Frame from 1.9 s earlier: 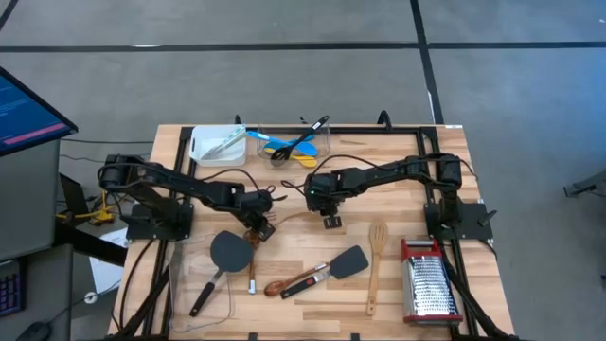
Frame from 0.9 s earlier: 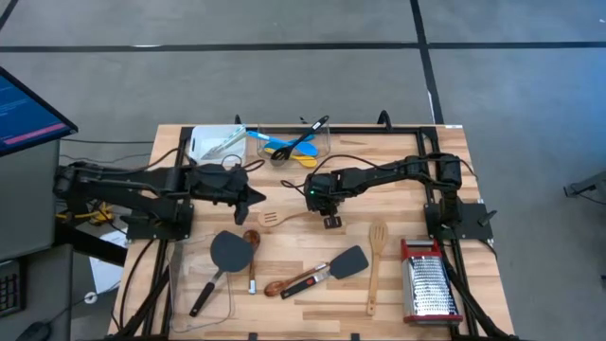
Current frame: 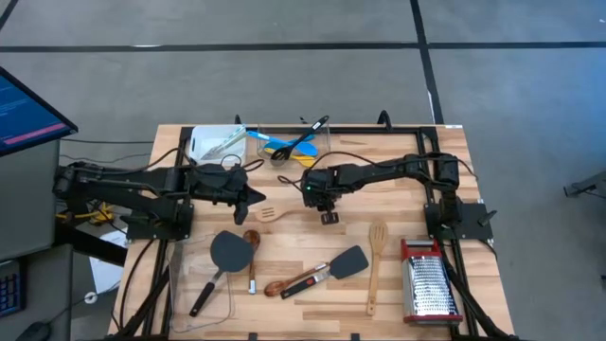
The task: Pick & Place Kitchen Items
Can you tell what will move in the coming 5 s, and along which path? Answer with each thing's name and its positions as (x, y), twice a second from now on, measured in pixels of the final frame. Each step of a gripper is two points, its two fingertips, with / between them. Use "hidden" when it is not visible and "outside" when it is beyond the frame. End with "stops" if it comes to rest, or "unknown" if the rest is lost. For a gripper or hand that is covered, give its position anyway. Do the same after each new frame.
wooden slotted spatula: (297, 209) (296, 200) (300, 186) (308, 150) (311, 130) (310, 128) (310, 131) (315, 136) (318, 140) stops
robot's right gripper: (317, 206)/(316, 202) (317, 200)/(317, 196) (322, 188)/(321, 183) (325, 148)/(326, 144) (327, 137)/(329, 133) (324, 136)/(325, 132) (324, 134)/(325, 130) (322, 137)/(323, 132) (326, 143)/(326, 137) (328, 147)/(328, 133) (336, 143)/(336, 127)

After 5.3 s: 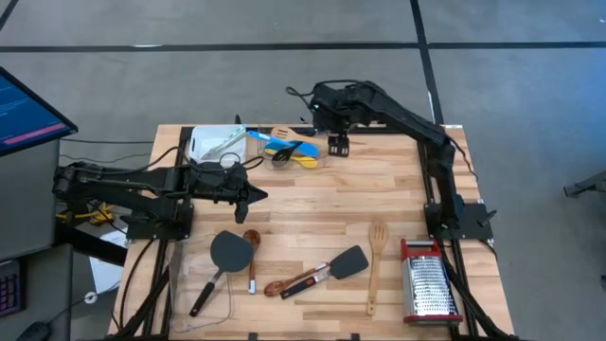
wooden slotted spoon: (375, 264) (375, 264) (375, 264) (375, 264) (375, 264) (375, 264) (373, 261) (371, 257) (369, 254) (369, 216) (369, 199)
robot's left gripper: (268, 195)/(268, 195) (268, 195)/(268, 195) (268, 195)/(268, 195) (268, 196)/(268, 196) (270, 204)/(270, 204) (268, 221)/(268, 221) (281, 230)/(281, 230) stops
robot's right gripper: (336, 139)/(338, 122) (327, 160)/(333, 143) (325, 176)/(329, 160) (354, 176)/(354, 175) (372, 191)/(372, 191) (374, 210)/(374, 210) (384, 226)/(384, 226) (381, 236)/(381, 236) (371, 227)/(371, 227) (372, 199)/(372, 199) (374, 181)/(374, 181)

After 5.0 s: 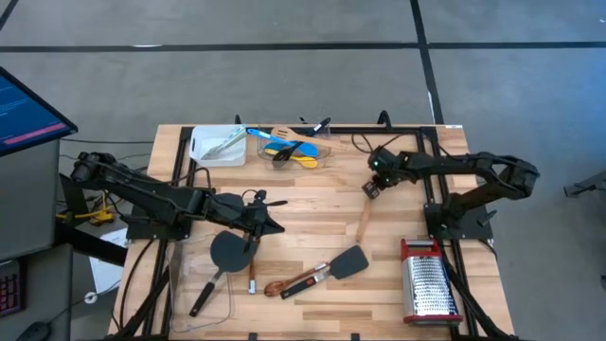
wooden slotted spoon: (369, 199) (369, 199) (369, 199) (369, 199) (368, 200) (364, 203) (362, 204) (361, 205) (359, 205) (357, 203) (355, 199)
robot's right gripper: (374, 181)/(374, 181) (377, 173)/(377, 173) (376, 181)/(376, 181) (374, 209)/(374, 209) (367, 221)/(367, 221) (352, 221)/(352, 221) (352, 221)/(352, 221) (354, 230)/(354, 230) (348, 234)/(348, 234) (335, 219)/(335, 219) (335, 212)/(335, 212)

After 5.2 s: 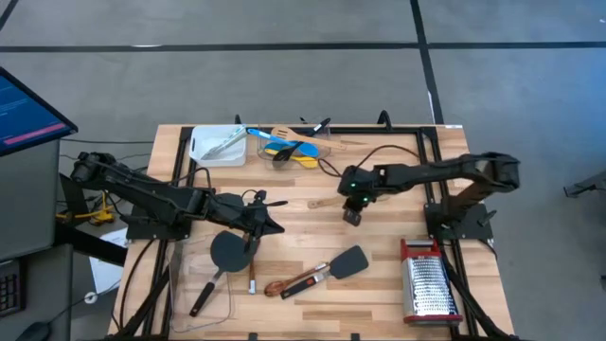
robot's left gripper: (284, 232)/(284, 232) (280, 233)/(280, 233) (284, 230)/(284, 230) (287, 210)/(287, 211) (298, 211)/(298, 211) (323, 220)/(323, 220) (324, 217)/(324, 217) (324, 217)/(324, 217) (324, 217)/(324, 217) (324, 211)/(324, 211) (332, 196)/(332, 196)
robot's right gripper: (342, 208)/(342, 208) (360, 195)/(360, 195) (375, 187)/(375, 187) (385, 186)/(385, 186) stops

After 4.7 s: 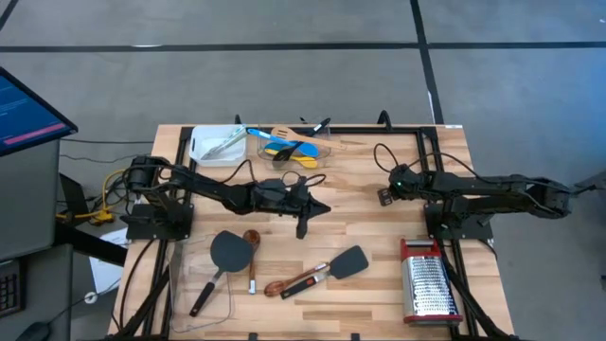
robot's left gripper: (330, 210)/(330, 211) (329, 183)/(329, 183) (329, 186)/(329, 186) (333, 170)/(333, 171) (335, 182)/(335, 182) (329, 184)/(329, 187) (330, 187)/(331, 197) (326, 193)/(326, 203) (329, 193)/(330, 201) stops

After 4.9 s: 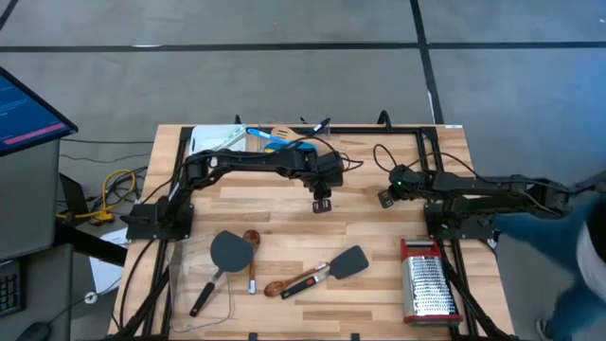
wooden slotted spoon: (354, 189) (354, 189) (354, 187) (354, 185) (354, 183) (347, 139) (315, 129) (284, 127) (282, 132) (289, 136) (293, 139)
robot's left gripper: (330, 195)/(330, 197) (330, 195)/(330, 199) (330, 196)/(330, 198) (329, 196)/(329, 198) (328, 191)/(329, 194) (322, 152)/(323, 155) (283, 129)/(285, 132) (264, 143)/(266, 144) (266, 150)/(268, 152) (270, 159)/(271, 161) (269, 165)/(270, 167)
robot's right gripper: (387, 192)/(387, 192) (387, 192)/(387, 192) (389, 192)/(389, 192) (401, 188)/(401, 188) (410, 187)/(410, 187) stops

